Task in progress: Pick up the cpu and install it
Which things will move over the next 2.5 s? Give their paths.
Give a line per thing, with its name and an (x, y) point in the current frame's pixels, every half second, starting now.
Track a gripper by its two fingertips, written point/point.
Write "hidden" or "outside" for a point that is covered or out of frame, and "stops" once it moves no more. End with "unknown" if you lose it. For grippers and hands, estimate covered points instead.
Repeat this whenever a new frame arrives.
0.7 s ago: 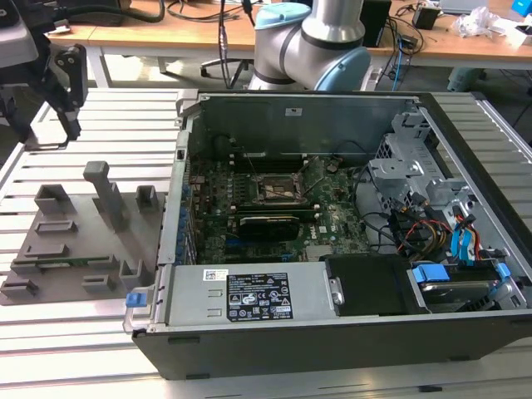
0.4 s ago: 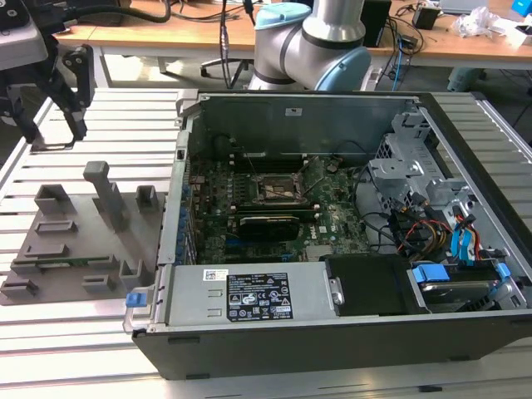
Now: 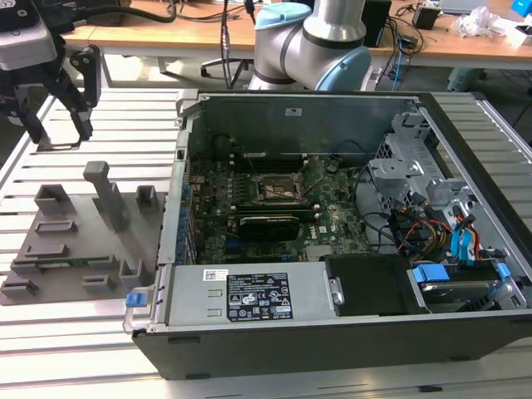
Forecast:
silver square CPU: (61, 135) (69, 135) (77, 136) (85, 137) (93, 137) (101, 138)
gripper: (87, 139)/(48, 142) (95, 139)/(55, 142) (104, 139)/(65, 142) (110, 139)/(71, 142) (118, 139)/(79, 142) (126, 142)/(87, 145)

